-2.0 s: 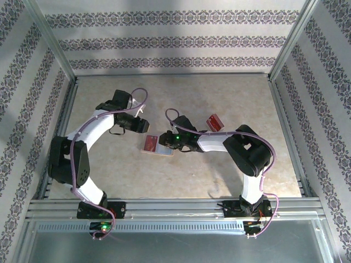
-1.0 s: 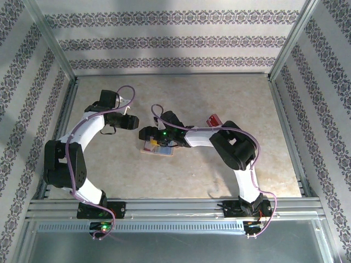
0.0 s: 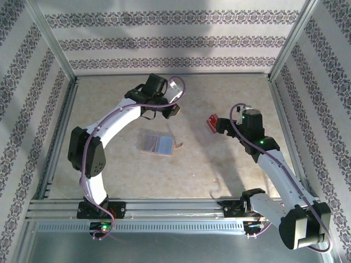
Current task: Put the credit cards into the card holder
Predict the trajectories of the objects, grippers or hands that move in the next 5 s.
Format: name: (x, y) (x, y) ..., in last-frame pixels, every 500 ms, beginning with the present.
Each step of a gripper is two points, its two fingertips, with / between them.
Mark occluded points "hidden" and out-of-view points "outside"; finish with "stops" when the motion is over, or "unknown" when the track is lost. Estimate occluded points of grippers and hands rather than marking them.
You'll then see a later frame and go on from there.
robot's left gripper: (179, 110)/(179, 110) (201, 121)/(201, 121) (205, 126)/(205, 126) (204, 129)/(204, 129) stops
robot's right gripper: (219, 122)/(238, 125) (220, 122)/(237, 123) (217, 119)/(232, 120) (216, 121)/(231, 122) (214, 123)/(228, 123) (215, 125)/(229, 124) (217, 124)/(231, 123) (218, 124)/(230, 123) (219, 123)/(226, 123) (220, 123)/(224, 122) (220, 122)/(221, 122)

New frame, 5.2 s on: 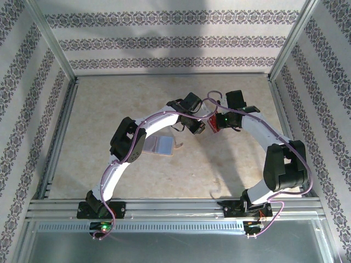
red credit card: (217, 121) (220, 116) (219, 119) (202, 126) (176, 138) (163, 145) (160, 150) (160, 150) (159, 150) (159, 147) (158, 145)
robot's left gripper: (201, 131)/(202, 131) (201, 131)/(201, 131) (197, 115)/(201, 120) (158, 117)/(159, 118) (149, 136)/(149, 136) (148, 142)/(148, 142) stops
robot's right gripper: (220, 122)/(220, 122) (222, 118)/(222, 118) (224, 120)/(224, 120) (204, 128)/(204, 128) (177, 141)/(177, 141) (166, 147)/(166, 147) (163, 151)/(163, 151) (163, 151)/(163, 151) (163, 152)/(163, 152) (163, 149)/(163, 149) (162, 146)/(162, 146)

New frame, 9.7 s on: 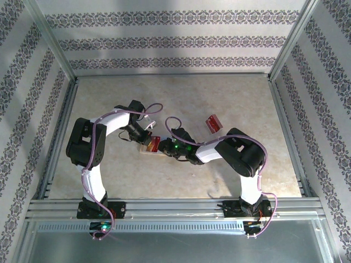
robot's left gripper: (149, 145)/(149, 145) (144, 142)/(147, 143) (142, 143)/(146, 144) (142, 142)/(146, 143) (141, 141)/(146, 142) (135, 139)/(145, 140) (138, 142)/(144, 142) stops
robot's right gripper: (158, 147)/(159, 148) (157, 147)/(158, 148) (156, 146)/(157, 147) (153, 145)/(155, 146) (153, 145)/(155, 146) (159, 142)/(162, 142) (155, 139)/(158, 139) stops

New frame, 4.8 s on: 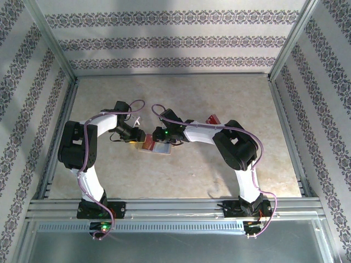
beige card holder: (155, 144) (155, 144) (155, 144) (155, 143) (154, 143) (155, 143) (160, 143) stops
robot's left gripper: (138, 142)/(145, 141) (138, 142)/(145, 141) (139, 142)/(145, 141) (139, 142)/(145, 141) (140, 142)/(146, 140) (147, 142)/(152, 140) (149, 139)/(154, 136) (159, 141)/(163, 138) (162, 143)/(166, 140) stops
robot's right gripper: (155, 138)/(158, 139) (153, 138)/(156, 139) (152, 137)/(155, 137) (169, 144)/(172, 145) (168, 144)/(171, 145) (168, 144)/(171, 145) (168, 144)/(171, 145) (169, 144)/(171, 145) (173, 146)/(176, 146) (169, 148)/(170, 148) (169, 148)/(170, 148)

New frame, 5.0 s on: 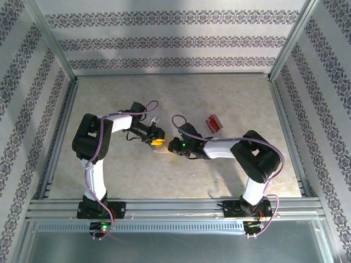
robot's left gripper: (163, 143)/(167, 141) (163, 143)/(167, 141) (164, 143)/(168, 141) (164, 143)/(169, 140) (156, 140)/(163, 138) (158, 144)/(161, 142) (160, 143)/(160, 143) stops
robot's right gripper: (169, 148)/(170, 148) (165, 145)/(167, 145) (161, 143)/(162, 143) (166, 147)/(166, 147) (166, 147)/(166, 147) (167, 147)/(167, 147) (172, 148)/(173, 149) (187, 144)/(187, 144) (181, 142)/(182, 143) (173, 140)/(175, 140) (170, 140)/(171, 141)

